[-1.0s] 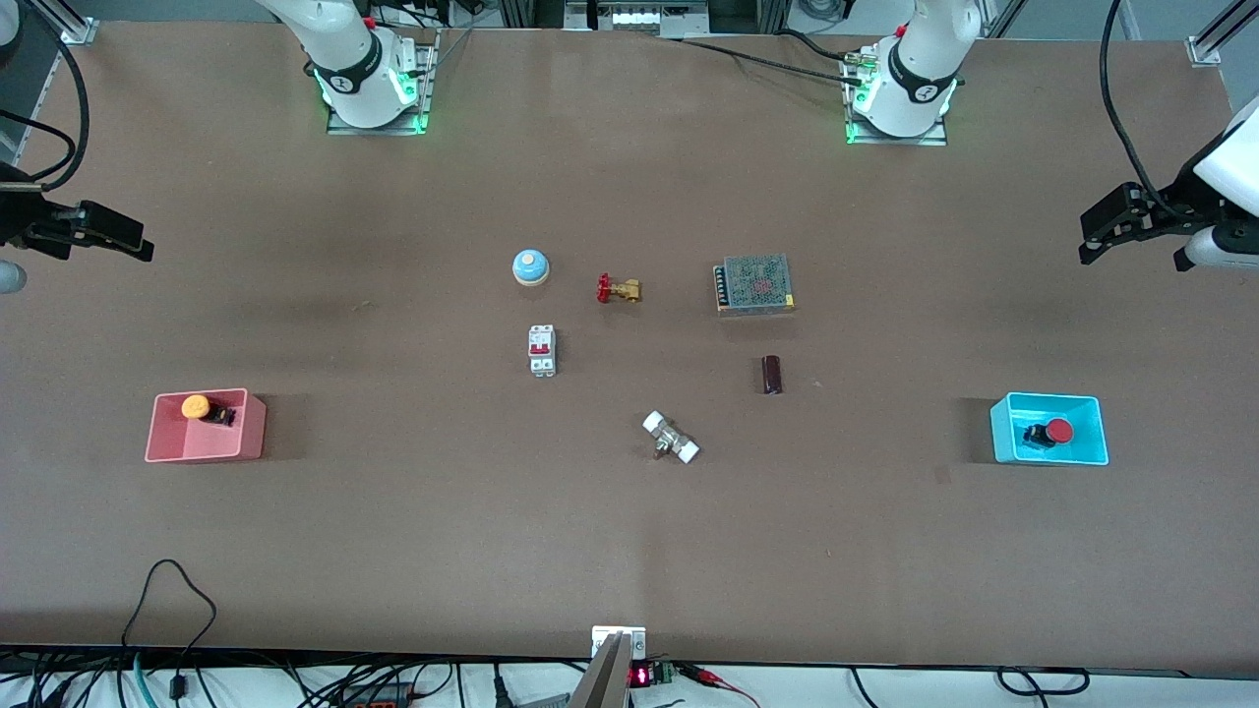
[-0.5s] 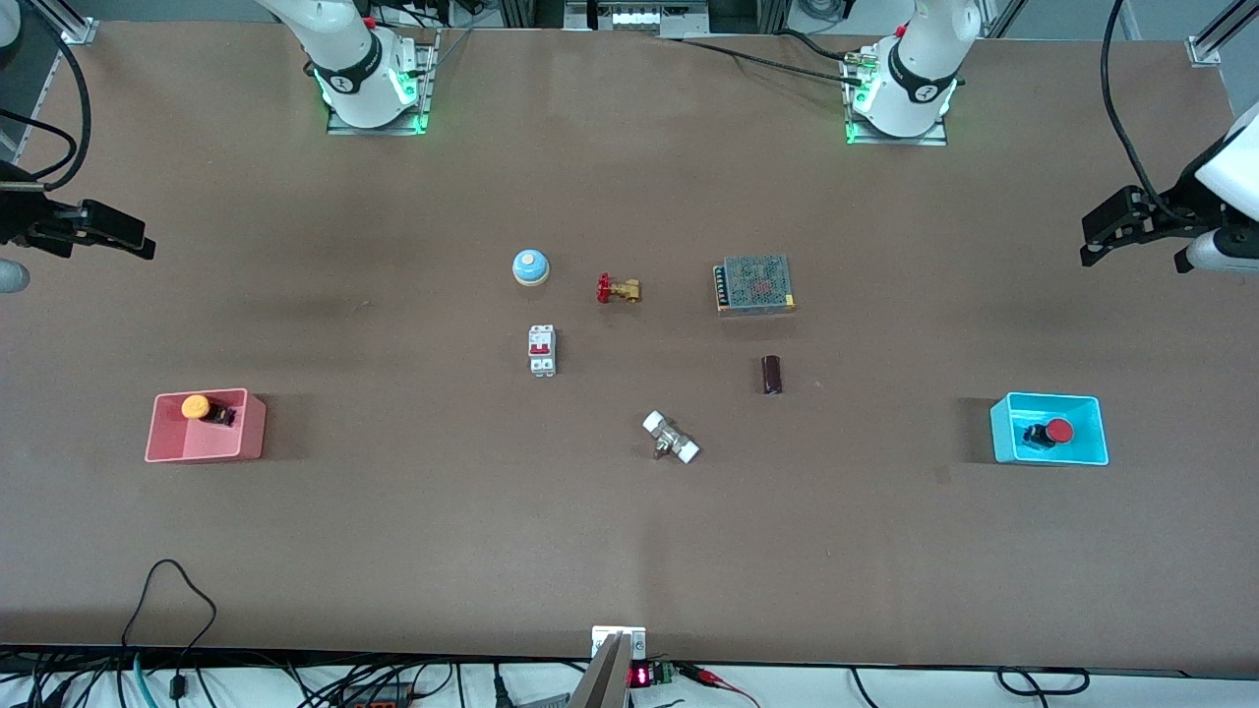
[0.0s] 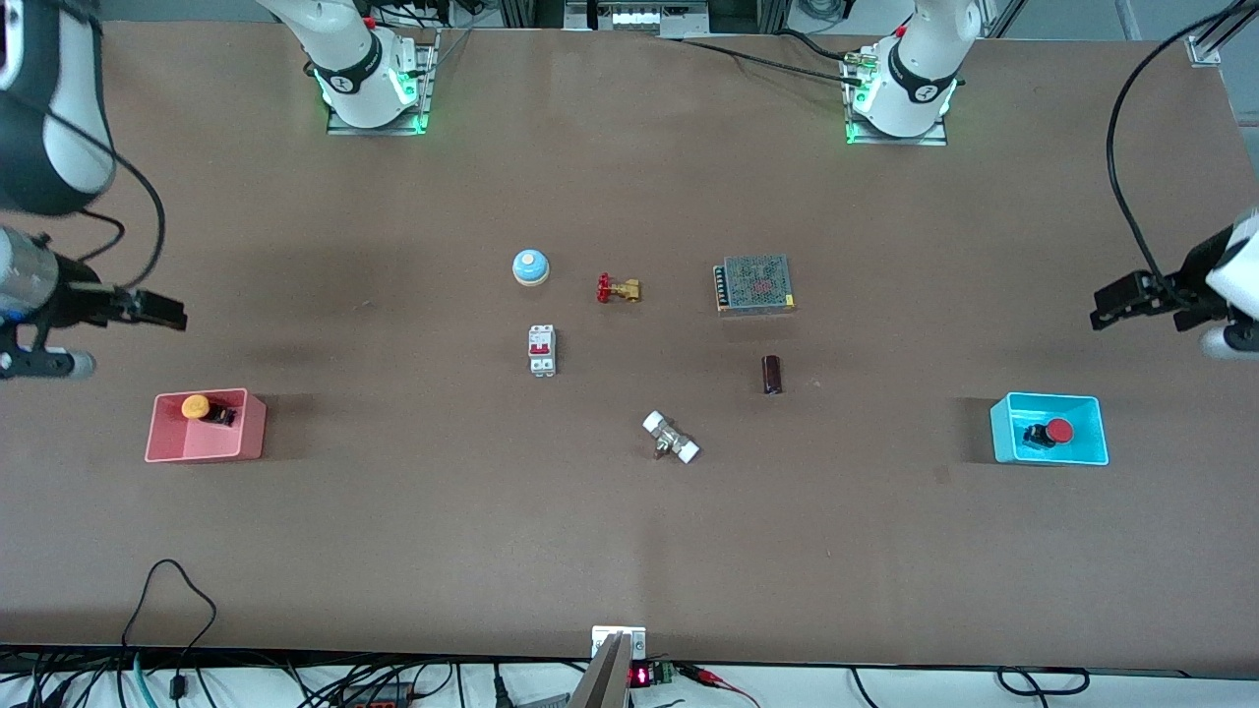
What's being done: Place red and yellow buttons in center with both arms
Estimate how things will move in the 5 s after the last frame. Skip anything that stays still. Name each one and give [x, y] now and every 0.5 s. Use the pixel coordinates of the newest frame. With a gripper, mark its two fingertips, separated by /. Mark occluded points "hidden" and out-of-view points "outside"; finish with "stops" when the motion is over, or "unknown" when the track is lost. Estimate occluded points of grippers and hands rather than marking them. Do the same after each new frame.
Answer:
yellow push button: [207, 409] [207, 409] [207, 409] [207, 409] [207, 409] [207, 409] [200, 409] [179, 412] [171, 409] [272, 409] [374, 409]
red push button: [1051, 433] [1051, 433] [1051, 433] [1051, 433] [1051, 433] [1051, 433] [1059, 440] [1063, 419] [1002, 408] [933, 411] [864, 413]
robot's left gripper: [1096, 324]/[1173, 326] [1082, 388]/[1150, 388] [1059, 419]/[1121, 420] [1027, 427]/[1083, 429] [1033, 426]/[1075, 428] [1041, 429]/[1067, 430] [1050, 436]/[1075, 437] [1064, 409]/[1093, 410] [983, 395]/[1011, 394] [879, 396]/[904, 393] [823, 413]/[845, 408]
robot's right gripper: [108, 321]/[180, 325] [142, 396]/[204, 400] [157, 411]/[215, 411] [172, 410]/[227, 410] [174, 412]/[229, 412] [182, 412]/[232, 412] [196, 412]/[222, 412] [180, 419]/[205, 418] [157, 411]/[185, 408] [348, 406]/[373, 403] [399, 409]/[422, 407]

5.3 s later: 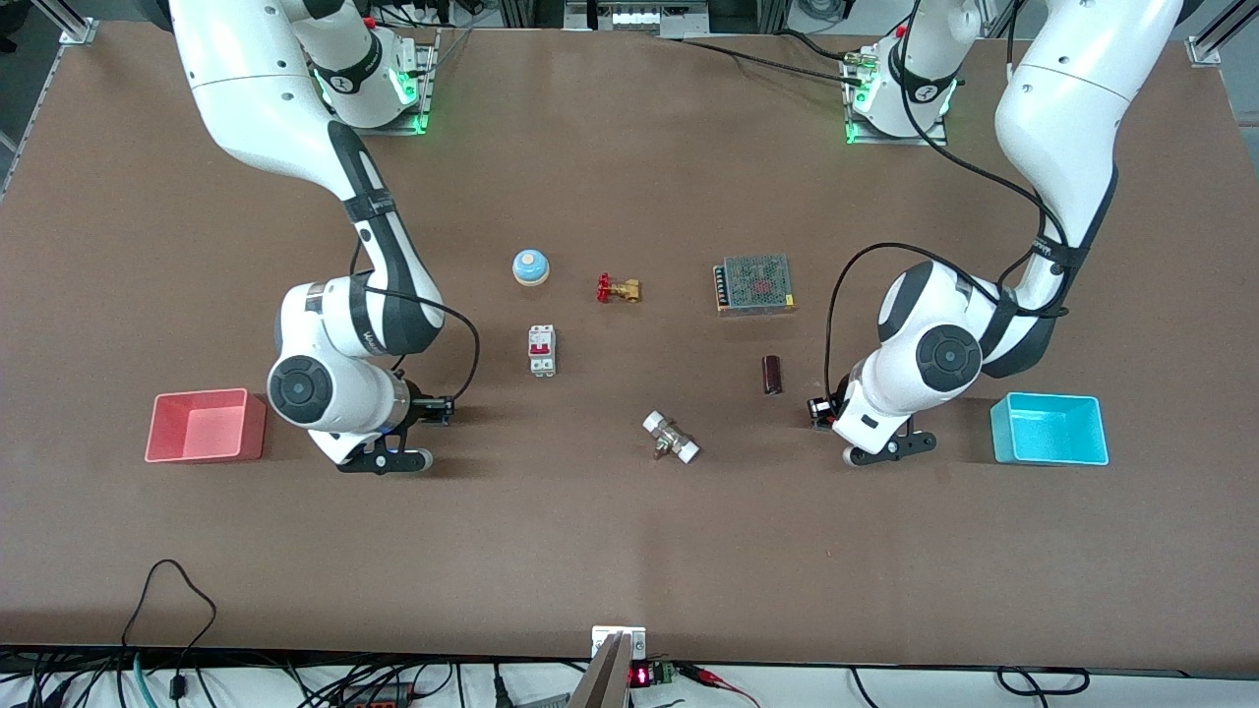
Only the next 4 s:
robot's left gripper: [818, 413]/[842, 408] [816, 424]/[867, 412] [886, 413]/[944, 401] [947, 394]/[1013, 386] [979, 383]/[1050, 375] [1036, 338]/[1114, 336] [1076, 285]/[1159, 286] [1085, 272]/[1168, 272] [1091, 269]/[1173, 268]
robot's right gripper: [418, 411]/[441, 410] [428, 408]/[450, 408] [412, 414]/[455, 414] [337, 417]/[396, 421] [240, 374]/[303, 383] [165, 332]/[235, 338] [81, 302]/[156, 307] [67, 277]/[147, 277] [58, 257]/[139, 258]

